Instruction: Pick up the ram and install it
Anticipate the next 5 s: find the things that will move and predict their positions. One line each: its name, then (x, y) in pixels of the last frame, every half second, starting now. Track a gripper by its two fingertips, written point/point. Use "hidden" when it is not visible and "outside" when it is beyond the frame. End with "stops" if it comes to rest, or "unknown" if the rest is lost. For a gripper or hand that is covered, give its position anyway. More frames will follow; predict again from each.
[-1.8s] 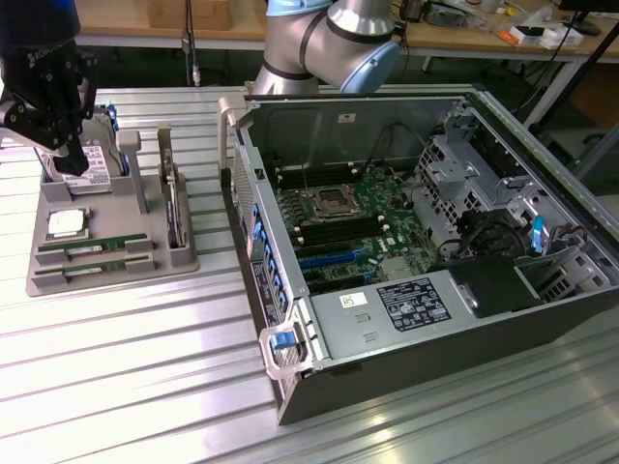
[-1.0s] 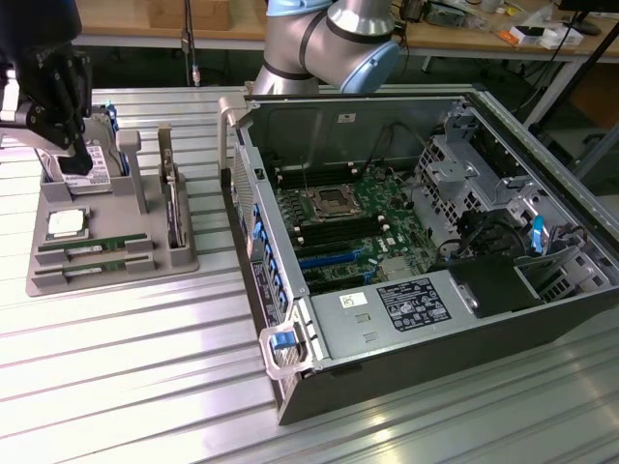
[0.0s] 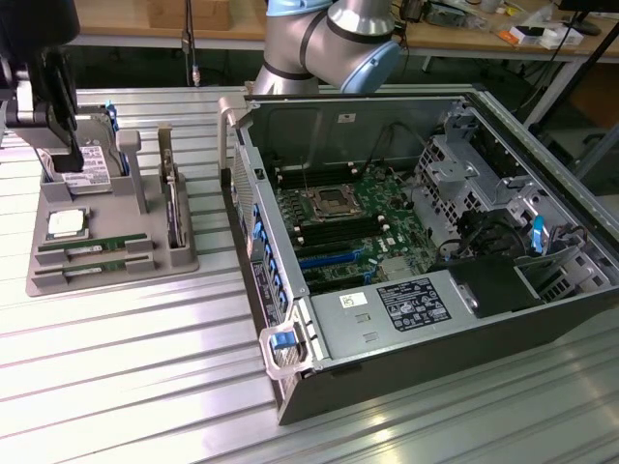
gripper: (69, 168)/(69, 168) (69, 168)/(69, 169) (69, 167)/(69, 167) (64, 154)/(64, 155) (64, 152)/(64, 152) (64, 151)/(64, 151) (64, 150)/(64, 150) (64, 149)/(64, 149) (64, 148)/(64, 148) (65, 140)/(64, 153) (65, 136)/(64, 155)

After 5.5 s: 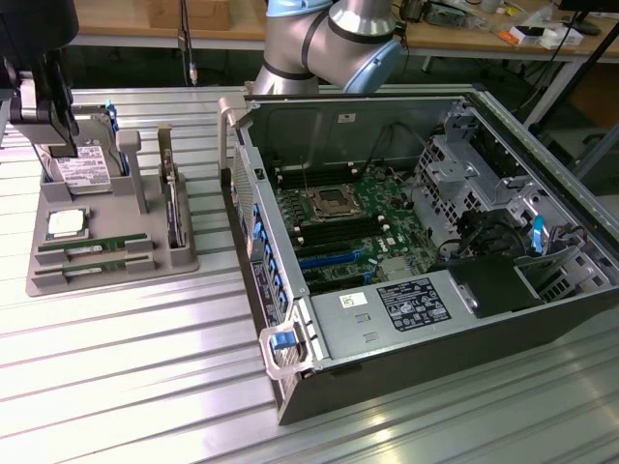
gripper: (65, 135)/(64, 154) (64, 134)/(64, 154) (68, 144)/(67, 163) (72, 153)/(71, 172) (74, 159)/(74, 178) (77, 165)/(77, 184) (78, 169)/(79, 187) (80, 176)/(81, 194) (83, 185)/(84, 203) (81, 191)/(82, 210) (81, 200)/(82, 219)

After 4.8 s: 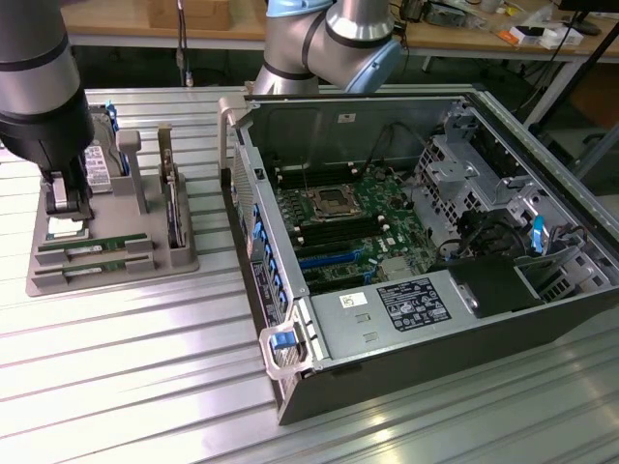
gripper: (79, 197)/(81, 215) (81, 205)/(83, 224) (81, 211)/(83, 230) (83, 216)/(84, 235) (85, 221)/(86, 239) (87, 228)/(88, 246) (87, 229)/(89, 248) (89, 233)/(90, 251) (90, 237)/(92, 255) (92, 240)/(93, 258) (93, 243)/(95, 261)

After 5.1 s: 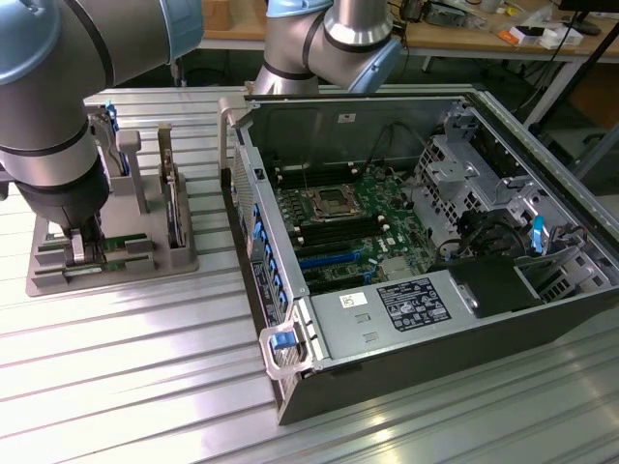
gripper: (94, 244)/(95, 262) (95, 248)/(97, 266) (97, 253)/(98, 270) (98, 257)/(99, 274) (98, 258)/(99, 275) (98, 262)/(99, 279) (98, 256)/(99, 273) (98, 258)/(99, 275) stops

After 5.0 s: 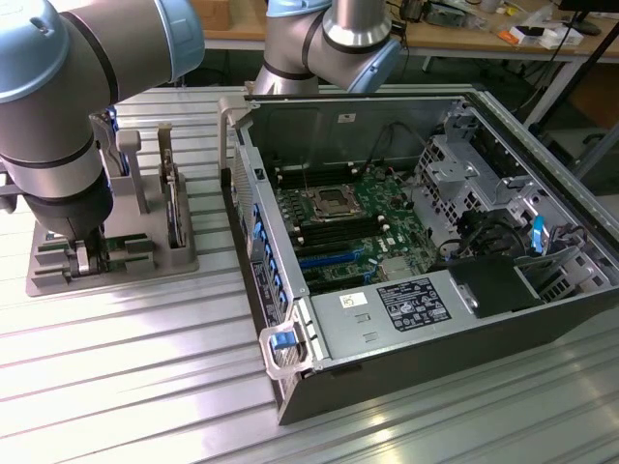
green RAM stick: (92, 268) (92, 268) (92, 268) (92, 268) (91, 264) (88, 259) (85, 253) (82, 247) (79, 241) (76, 235) (72, 227)
gripper: (98, 262)/(99, 271) (98, 263)/(99, 270) (98, 266)/(98, 268) (98, 266)/(98, 268) (98, 266)/(98, 268) (95, 258)/(95, 260) (92, 251)/(92, 254) (89, 243)/(89, 245) (86, 237)/(86, 239) (82, 229)/(83, 231) (81, 226)/(81, 228)

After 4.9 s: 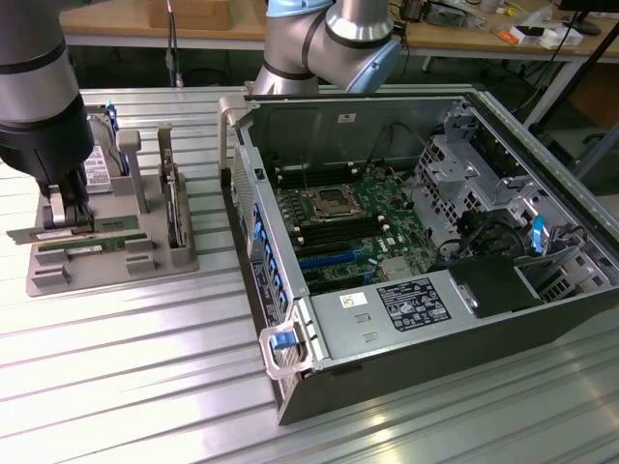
green RAM stick: (73, 230) (67, 216) (61, 202) (54, 188) (51, 179) (48, 169) (44, 159) (41, 150) (42, 145) (45, 143) (47, 142)
gripper: (81, 226)/(81, 229) (80, 222)/(80, 224) (74, 208)/(74, 211) (65, 189)/(65, 191) (54, 166)/(54, 168) (49, 153)/(49, 155) (47, 148)/(47, 150) (45, 144)/(45, 147) (40, 140)/(40, 143) (40, 140)/(40, 142) (55, 139)/(55, 141)

